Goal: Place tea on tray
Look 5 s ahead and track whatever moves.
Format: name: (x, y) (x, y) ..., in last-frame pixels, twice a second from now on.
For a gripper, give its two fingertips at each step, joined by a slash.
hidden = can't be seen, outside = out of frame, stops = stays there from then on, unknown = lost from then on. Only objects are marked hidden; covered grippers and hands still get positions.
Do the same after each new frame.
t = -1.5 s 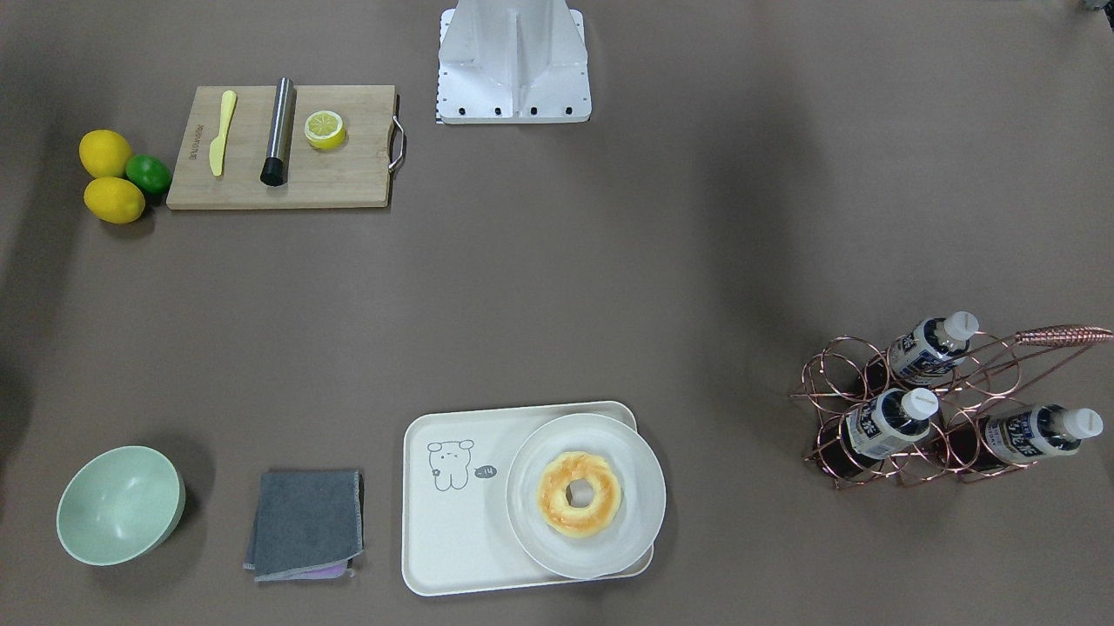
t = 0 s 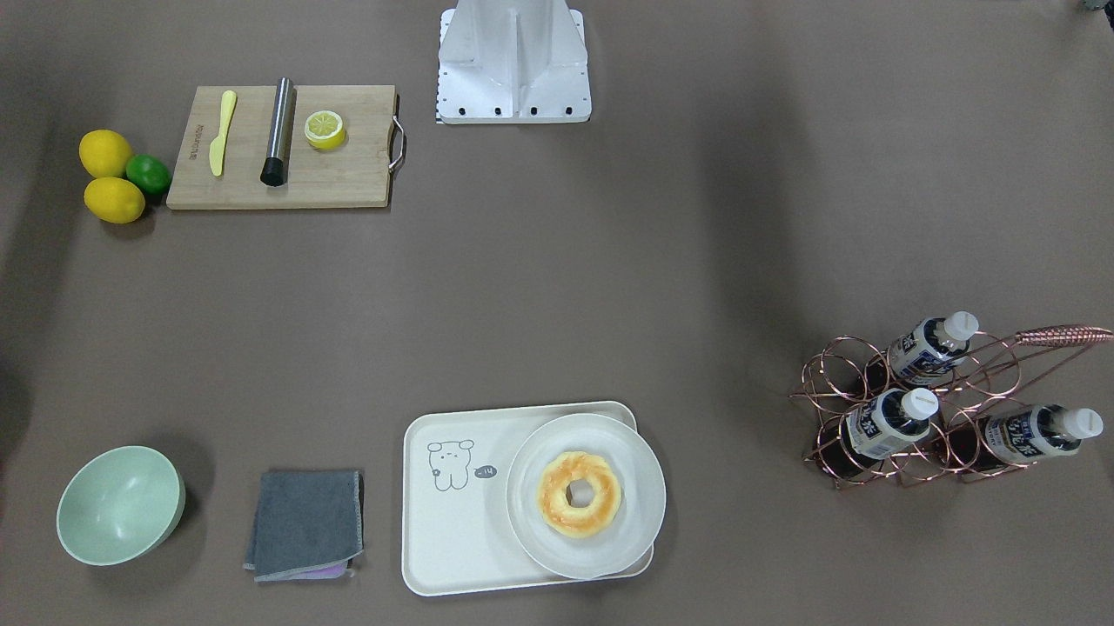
robot's left gripper: outside outside outside outside outside outside/(1085, 151) (1080, 231)/(1009, 214) (1003, 294)/(933, 281) (983, 317)/(918, 305) (978, 330)/(917, 318) (964, 332)/(928, 325)

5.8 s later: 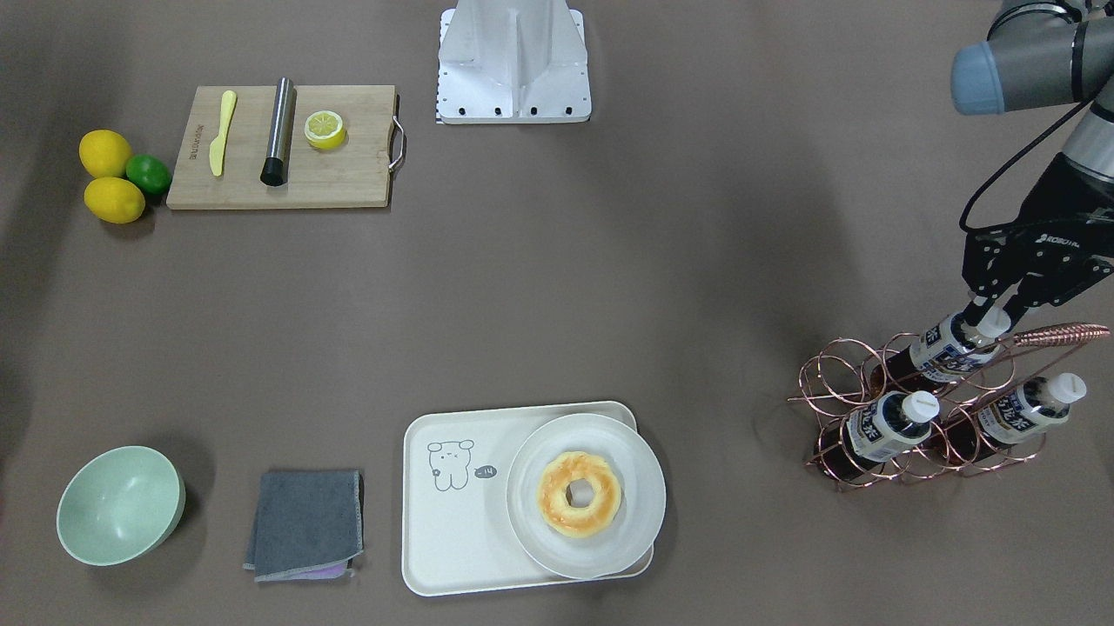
tea bottle with white cap: (940, 353) (884, 315) (828, 276) (760, 246) (668, 231) (576, 216) (520, 208) stops
robot's left gripper: (996, 328)/(968, 323) (1034, 281)/(1005, 273) (978, 209)/(948, 199) (772, 197)/(742, 190) (578, 162)/(552, 156) (530, 163)/(505, 158) (530, 167)/(505, 164) (540, 168)/(501, 162) (599, 156)/(530, 145) (771, 189)/(696, 188) (910, 205)/(831, 203)
robot's right gripper: outside outside outside outside outside outside outside outside outside (46, 205)/outside (313, 187)/(242, 211)

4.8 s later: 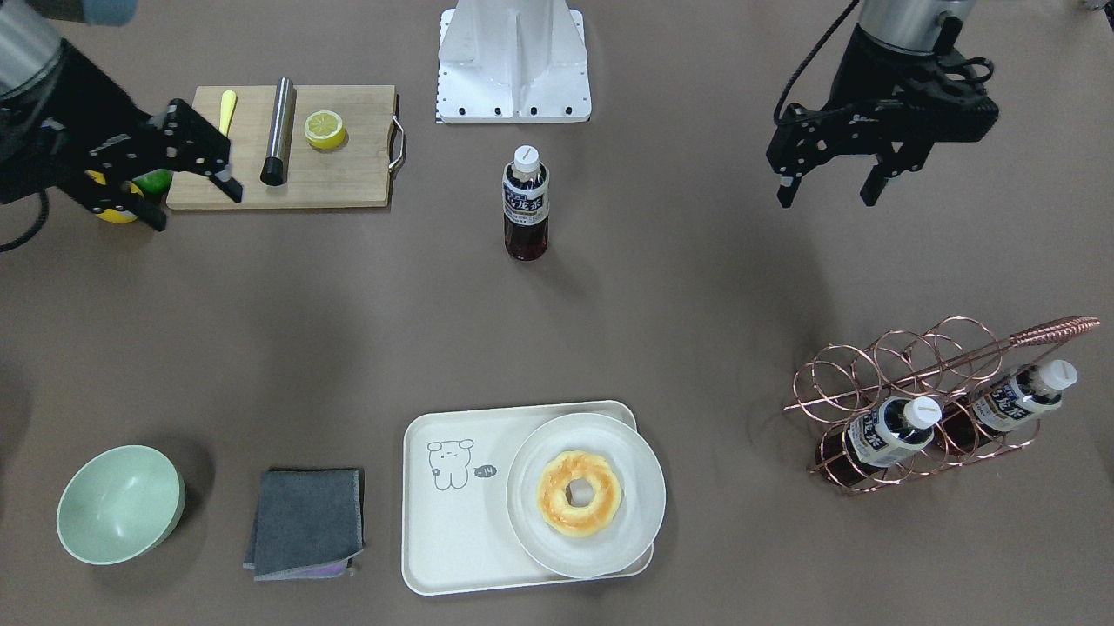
tea bottle with white cap: (526, 207) (526, 207) (526, 207) (525, 208) (520, 218) (515, 229) (507, 254) (480, 387) (466, 415) (451, 443) (439, 468)
robot's left gripper: (856, 201)/(779, 202) (999, 207)/(920, 201) (1101, 198)/(1020, 185) outside/(1037, 174) outside/(1036, 172) outside/(1037, 175) outside/(1056, 160) outside/(1078, 105) outside/(1071, 77) outside/(1071, 75) outside/(1081, 86)
robot's right gripper: (219, 196)/(147, 223) (452, 146)/(381, 163) (538, 102)/(469, 111) (561, 142)/(497, 147) (540, 163)/(491, 168) (535, 164)/(507, 166) (510, 196)/(483, 199) (479, 354)/(448, 357) (437, 443)/(406, 447) (440, 445)/(403, 449) (426, 415)/(337, 429)

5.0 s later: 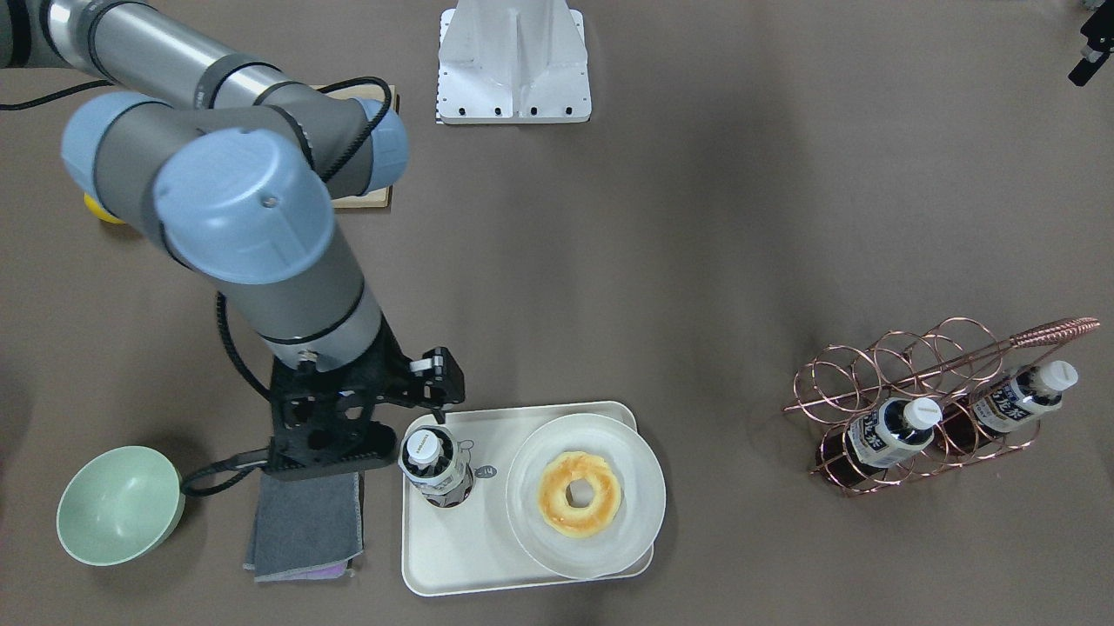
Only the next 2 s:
robot's left gripper: outside/(1078, 83) outside outside outside outside
robot's right gripper: (437, 420)/(352, 432) (195, 337)/(105, 357) outside outside outside

